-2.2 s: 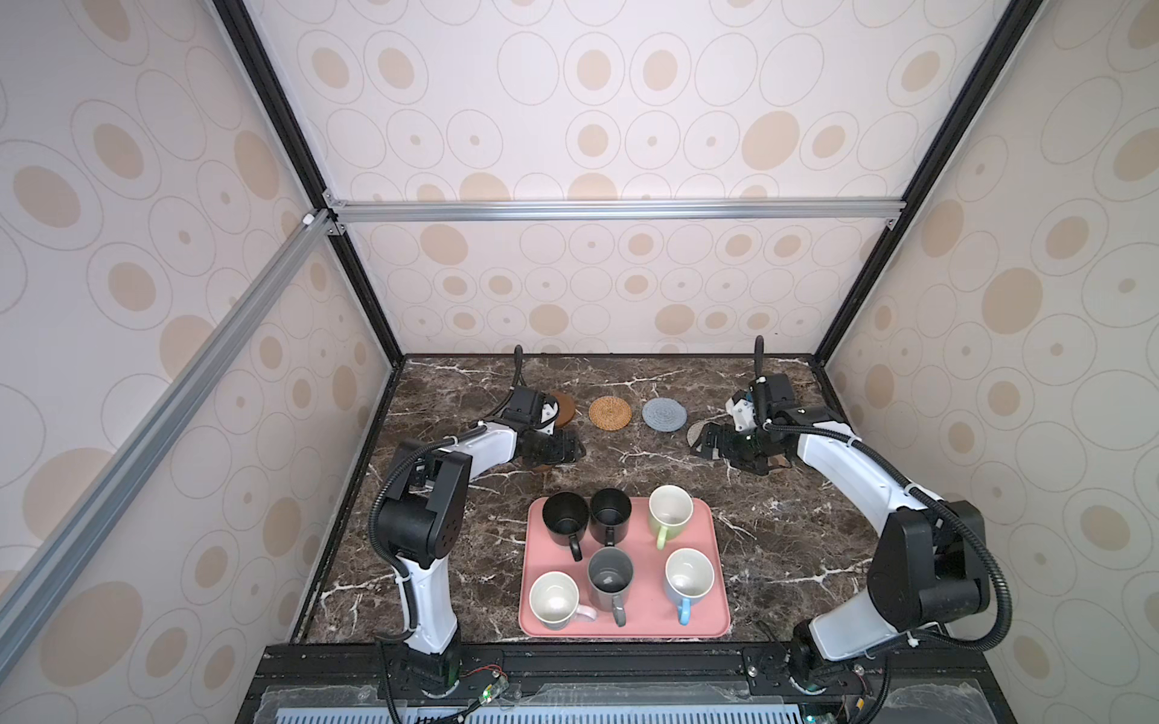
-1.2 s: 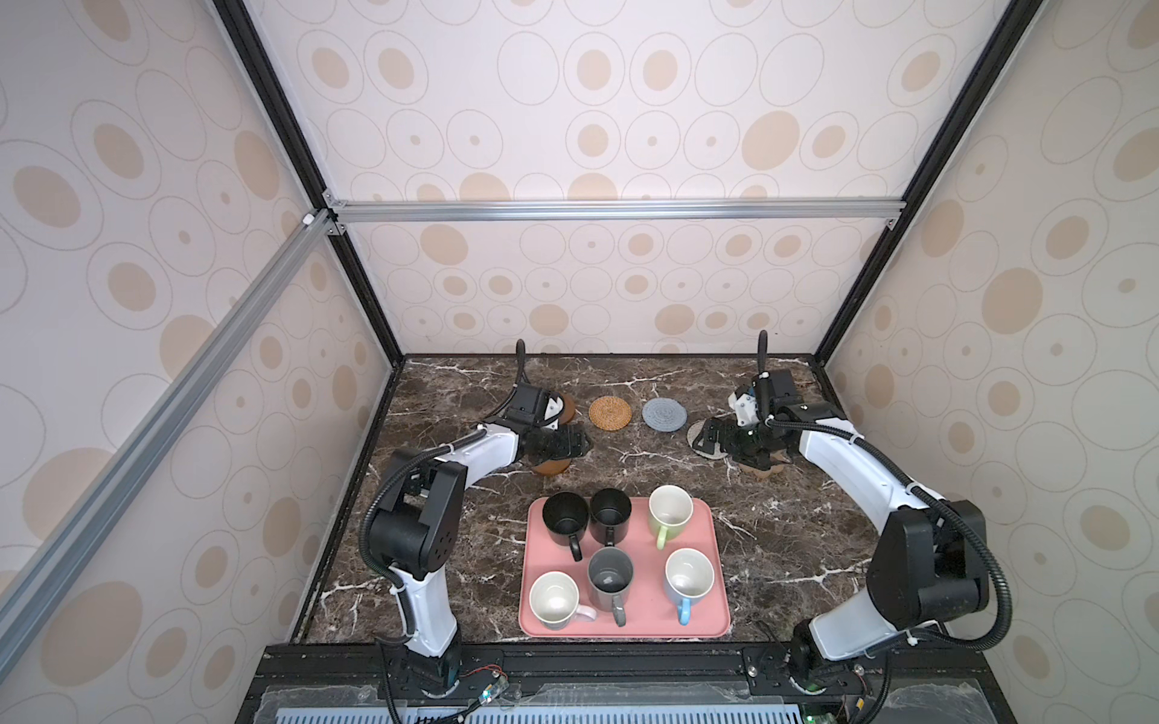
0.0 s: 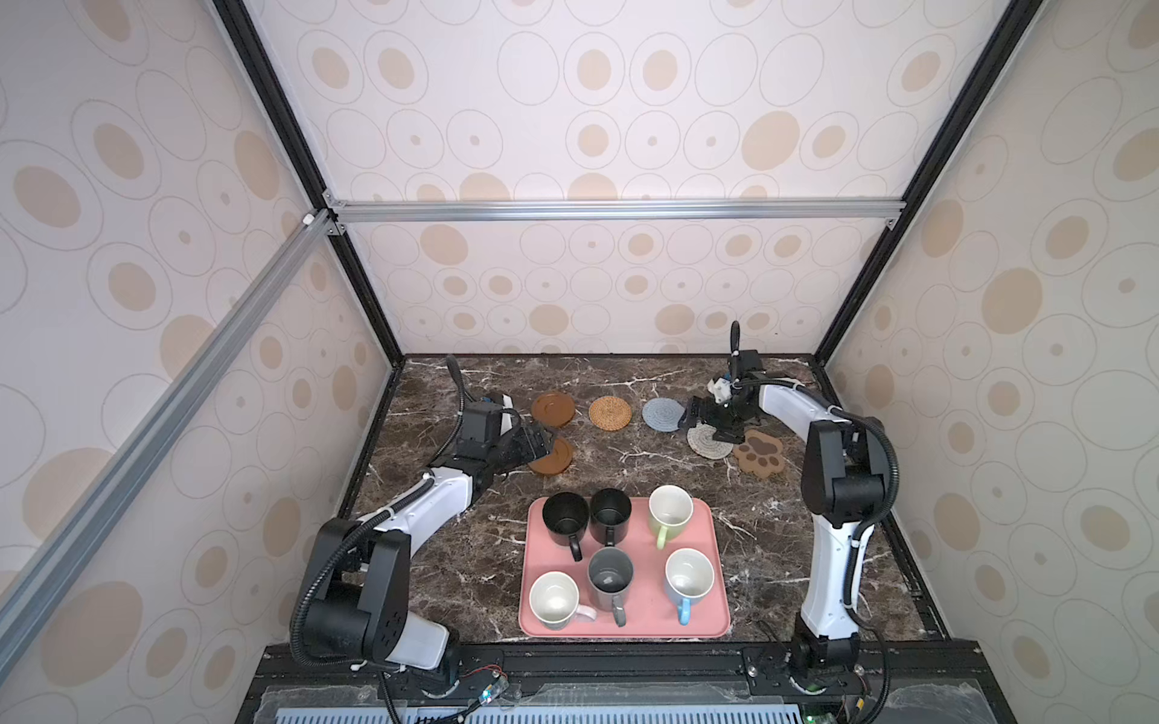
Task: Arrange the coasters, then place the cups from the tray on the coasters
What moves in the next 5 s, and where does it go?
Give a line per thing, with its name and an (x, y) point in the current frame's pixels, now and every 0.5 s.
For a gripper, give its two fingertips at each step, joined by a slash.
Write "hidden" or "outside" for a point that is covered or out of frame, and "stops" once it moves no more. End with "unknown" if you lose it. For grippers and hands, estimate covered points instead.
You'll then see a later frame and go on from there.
white woven round coaster: (710, 442) (708, 447) (691, 465) (658, 462) (627, 453) (615, 454) stops
robot's left gripper: (524, 447)/(555, 433) (521, 448)/(553, 433) (519, 455)/(552, 437) (512, 457)/(546, 440) stops
robot's right gripper: (682, 421)/(714, 433) (679, 429)/(710, 441) (661, 448)/(691, 461) (625, 444)/(655, 456) (600, 435)/(627, 447) (588, 439)/(615, 450) stops

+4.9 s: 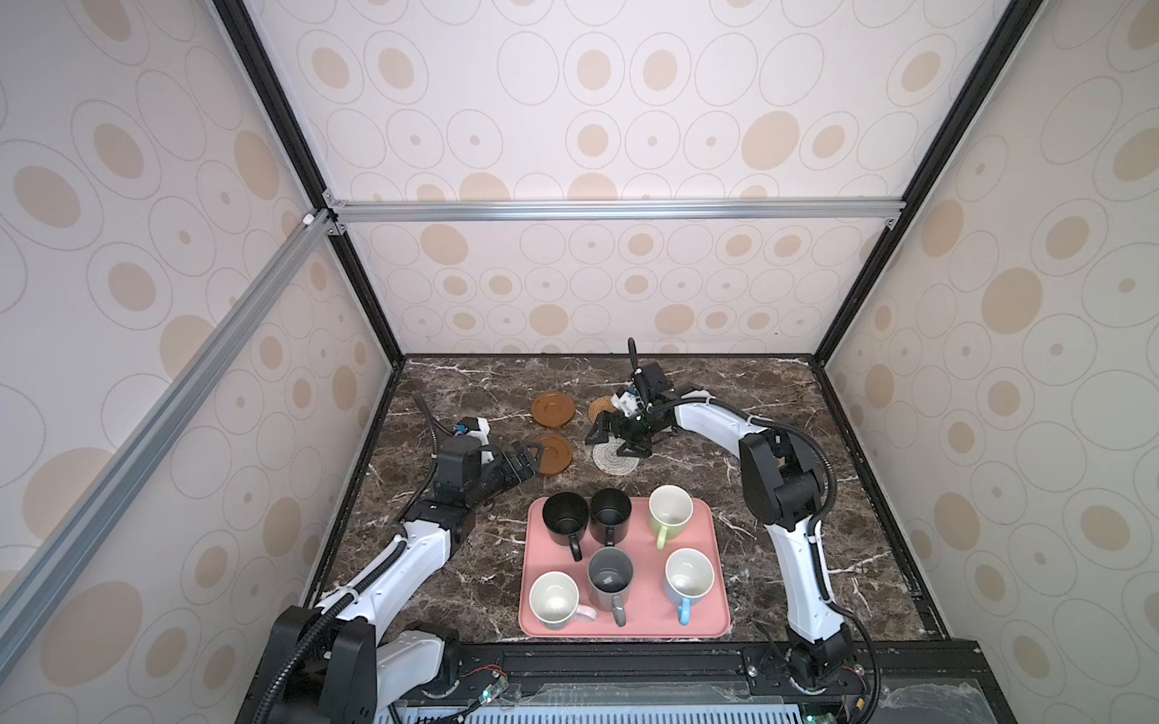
robot's right gripper: (586, 438)/(615, 449) (594, 438)/(623, 449) (612, 440)/(642, 453) (611, 443)/(640, 457) (609, 443)/(637, 457) (608, 441)/(636, 456) (615, 439)/(644, 452) (697, 409)/(730, 425) (744, 414)/(778, 434) (759, 422)/(794, 444) (774, 423)/(808, 447)

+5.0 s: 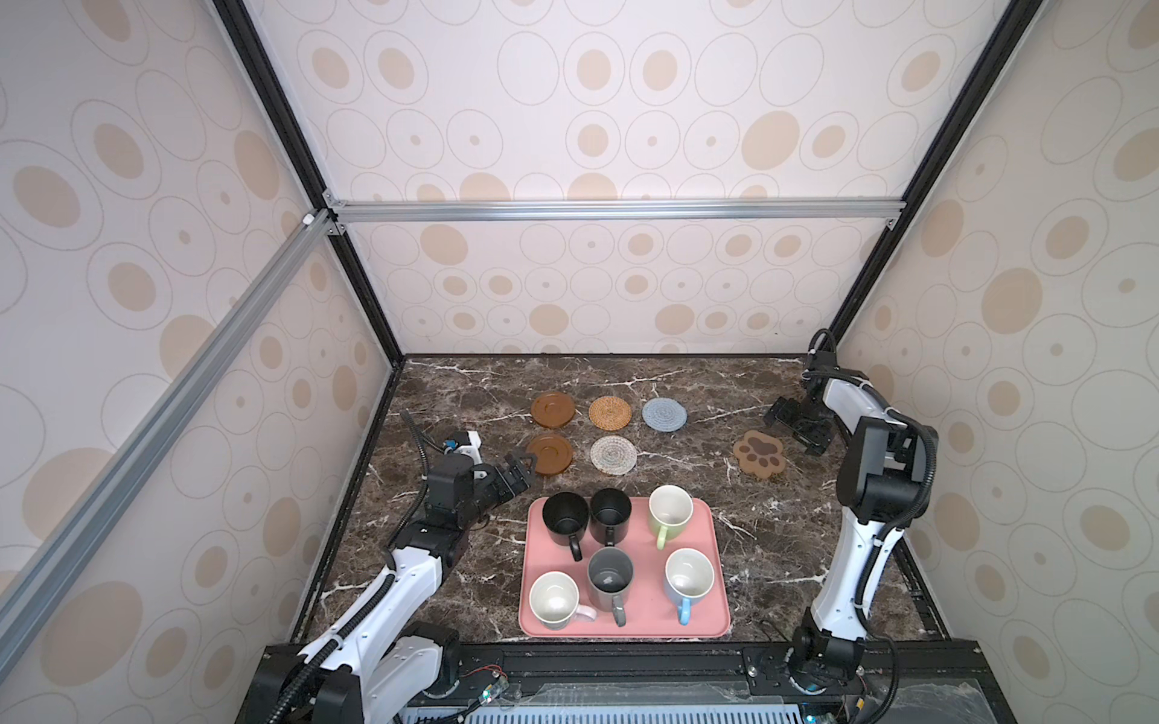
brown paw-shaped coaster: (759, 454) (759, 454) (757, 454) (748, 454) (735, 456) (730, 454) (718, 456) (708, 461) (691, 467) (679, 466) (674, 462)
robot's right gripper: (774, 423)/(808, 447) (771, 427)/(800, 450) (757, 428)/(785, 451) (740, 430)/(771, 448) (724, 434)/(758, 447) (715, 436)/(754, 447) (701, 439)/(740, 446) (687, 447)/(726, 451) (668, 453)/(707, 458) (659, 449)/(697, 456) (655, 445)/(693, 452)

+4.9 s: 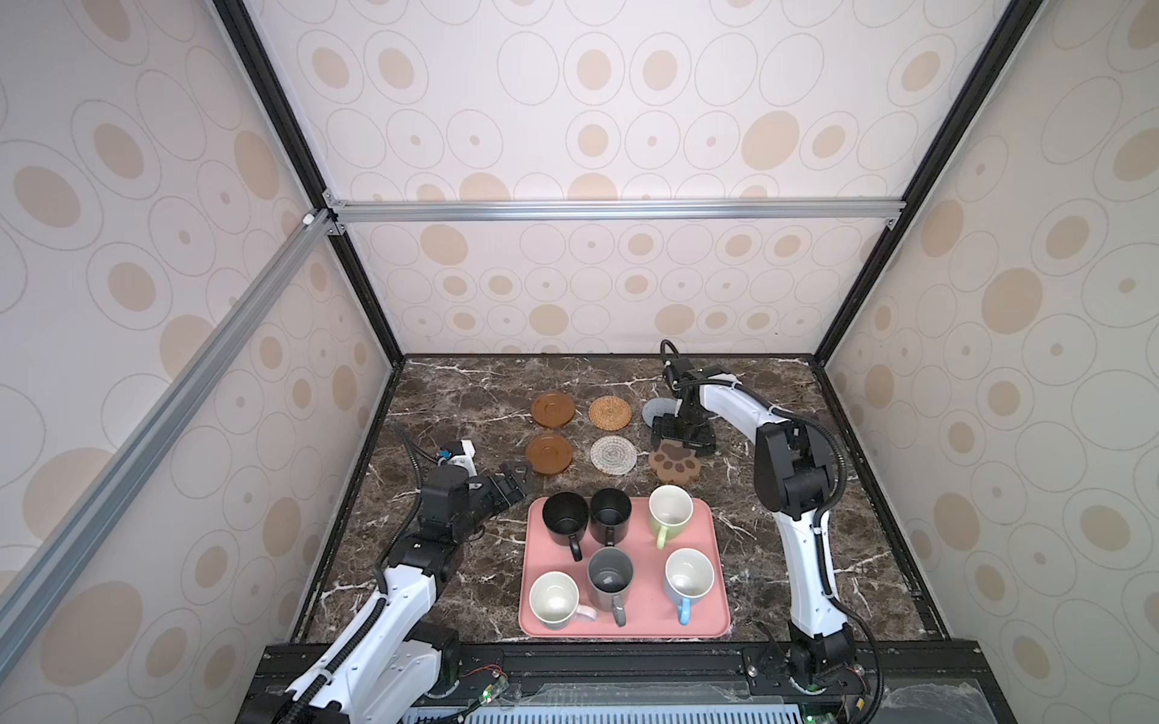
robot's left gripper: (497, 484)/(530, 465) (497, 484)/(530, 464) (497, 484)/(530, 464) (497, 484)/(530, 464) (496, 483)/(529, 464) (499, 474)/(532, 453) (504, 465)/(537, 445) stops
robot's right gripper: (655, 445)/(693, 452) (655, 445)/(693, 453) (650, 441)/(688, 450) (655, 420)/(694, 430) (672, 421)/(713, 429) (686, 446)/(729, 452) (682, 471)/(727, 475) (669, 503)/(715, 504) (652, 521)/(699, 519) stops

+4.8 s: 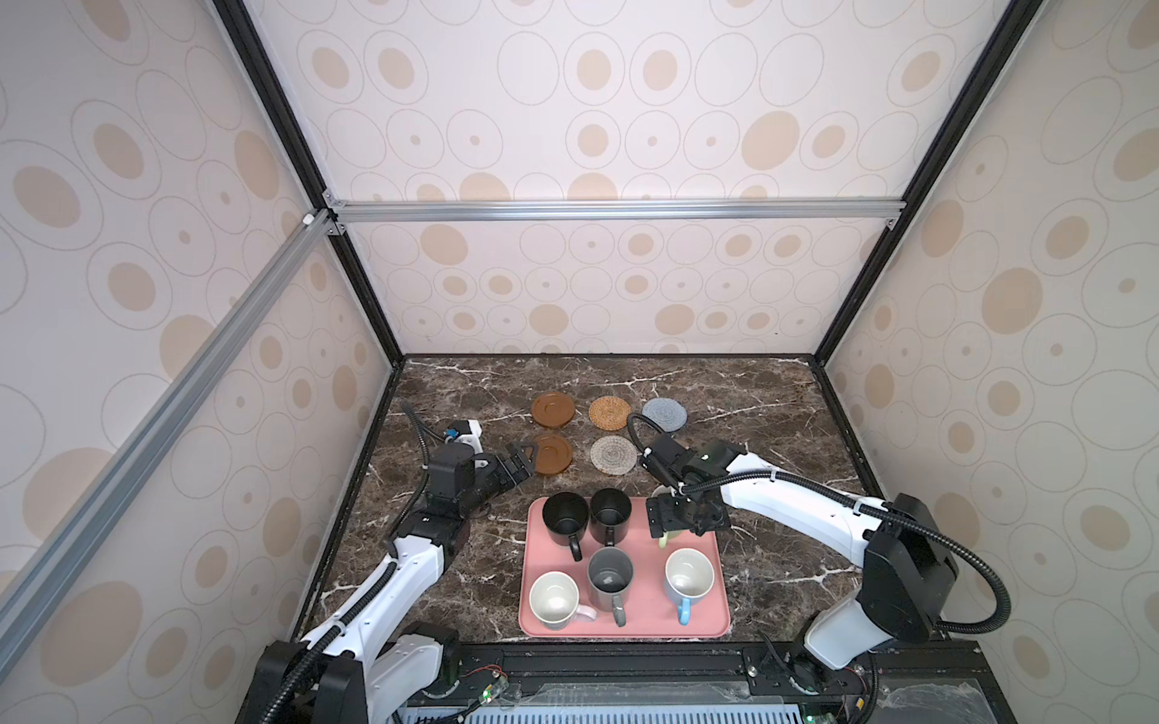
light green mug: (670, 514) (674, 512) (675, 510) (677, 507) (679, 505) (680, 504) (681, 502) (679, 488) (672, 462) (673, 430) (674, 414)
robot's right gripper: (655, 527)/(700, 525) (660, 528)/(704, 523) (673, 530)/(715, 525) (677, 531)/(706, 526) (680, 531)/(699, 527) (685, 528)/(692, 526) (687, 528)/(693, 526) (685, 515)/(690, 514) (678, 489)/(683, 487) (682, 449)/(687, 448) (681, 428)/(686, 427)

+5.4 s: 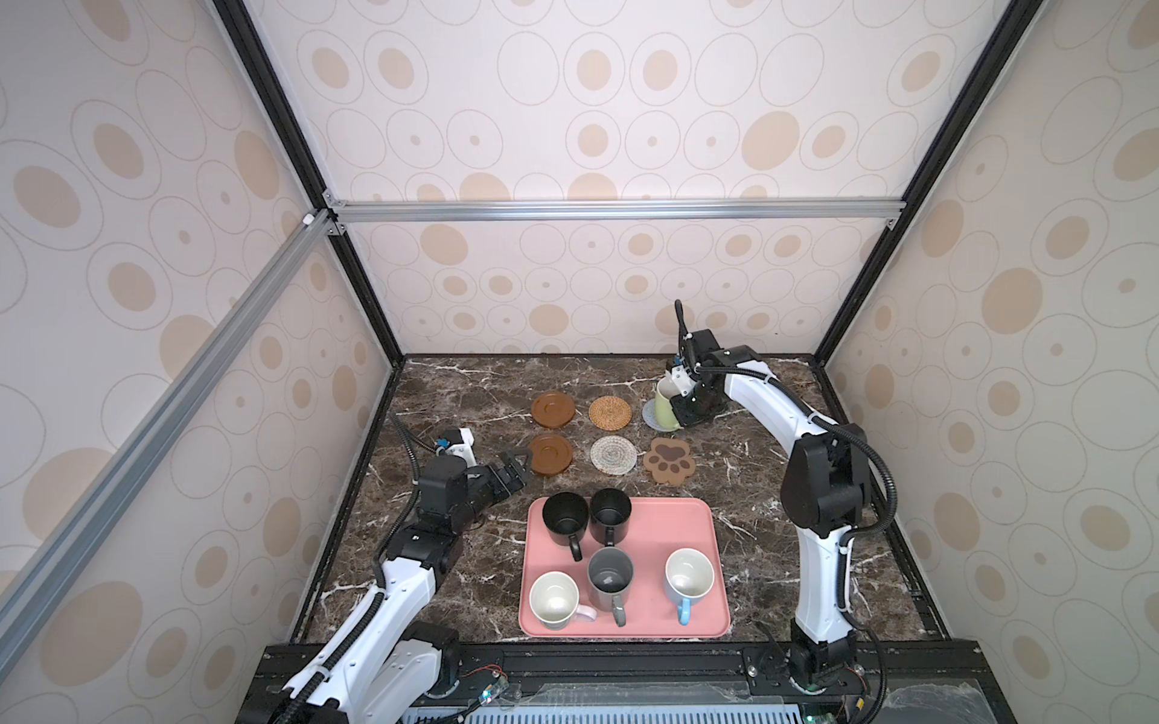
robot's right gripper: (681, 418)/(686, 417) (679, 413)/(683, 412) (676, 407)/(681, 405) (675, 409)/(680, 407) (675, 409)/(683, 406) (675, 414)/(689, 409) (687, 409)/(707, 403) (703, 431)/(727, 428) (666, 468)/(692, 466) (634, 500)/(663, 495) (610, 532)/(640, 524)

